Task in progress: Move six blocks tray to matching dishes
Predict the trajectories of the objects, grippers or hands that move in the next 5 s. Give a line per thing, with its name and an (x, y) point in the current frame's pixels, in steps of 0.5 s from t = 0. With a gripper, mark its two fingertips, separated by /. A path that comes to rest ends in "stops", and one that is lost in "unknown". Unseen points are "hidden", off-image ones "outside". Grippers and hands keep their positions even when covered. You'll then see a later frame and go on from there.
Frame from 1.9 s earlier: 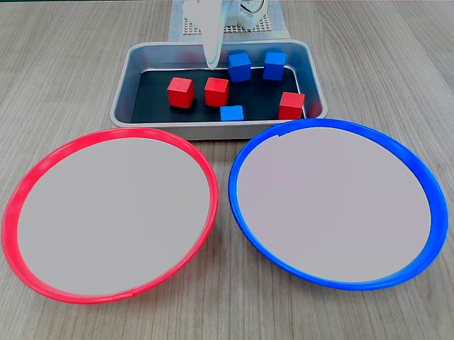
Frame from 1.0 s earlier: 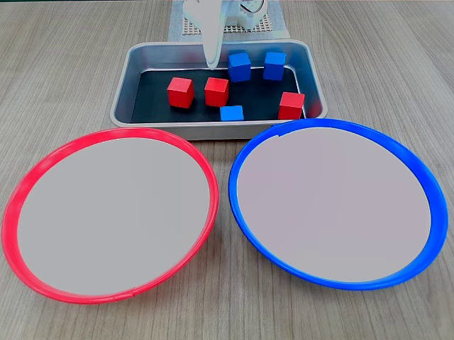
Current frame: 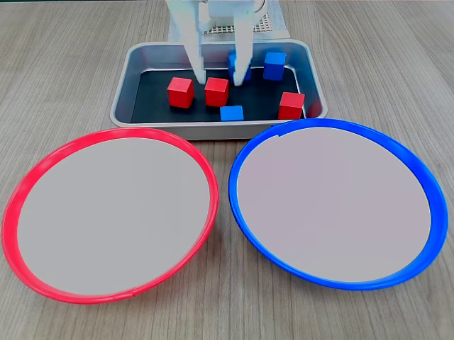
blue block: (232, 119) (232, 119) (308, 108) (339, 135) (341, 188) (343, 230) stops
red block: (216, 92) (216, 92) (216, 92) (216, 92) (216, 92) (216, 92) (214, 93) (179, 99) (136, 201) (141, 235) (145, 238)
white robot gripper: (202, 84)/(238, 85) (207, 122)/(248, 120) (285, 113)/(328, 114) (287, 99)/(326, 102) (237, 82)/(269, 86) (198, 72)/(228, 78) (200, 91)/(228, 94) (166, 92)/(195, 107) (118, 156)/(144, 175) (149, 72)/(154, 81) (173, 64)/(170, 82)

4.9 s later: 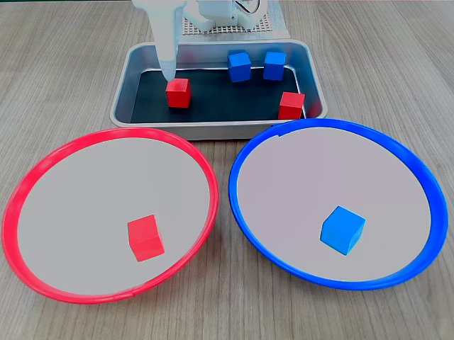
red block: (145, 238) (145, 238) (145, 238) (144, 239) (143, 239) (143, 239) (142, 240) (140, 243) (138, 246) stops
red block: (178, 93) (176, 87) (166, 113) (134, 180) (104, 214) stops
red block: (291, 107) (291, 107) (291, 107) (291, 107) (291, 107) (291, 107) (280, 114) (226, 149) (172, 184) (139, 205) (139, 205)
white robot gripper: (172, 62)/(170, 81) (175, 71)/(173, 88) (168, 104)/(166, 123) (157, 128)/(154, 146) (191, 91)/(190, 105) (261, 78)/(263, 99) (275, 100)/(277, 122) (224, 104)/(223, 121) (172, 108)/(169, 121) (161, 93)/(169, 99) (212, 48)/(249, 45)

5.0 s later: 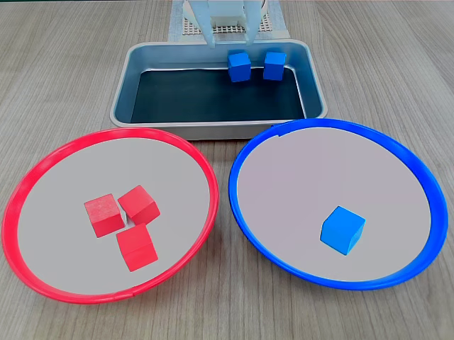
blue block: (239, 67) (237, 69) (247, 76) (296, 114) (302, 187) (304, 202) (304, 202) (304, 202) (304, 202) (298, 202) (291, 202)
blue block: (275, 66) (275, 66) (275, 66) (275, 66) (275, 66) (275, 66) (273, 66) (262, 61) (299, 96) (350, 180) (328, 195)
white robot gripper: (212, 48)/(249, 45) (217, 62)/(247, 56) (232, 78)/(260, 72) (275, 103)/(311, 103) (278, 114)/(297, 113) (269, 81)/(293, 86) (257, 48)/(289, 58) (249, 56)/(276, 60) (281, 90)/(318, 92) (319, 133)/(355, 134) (279, 88)/(290, 84)

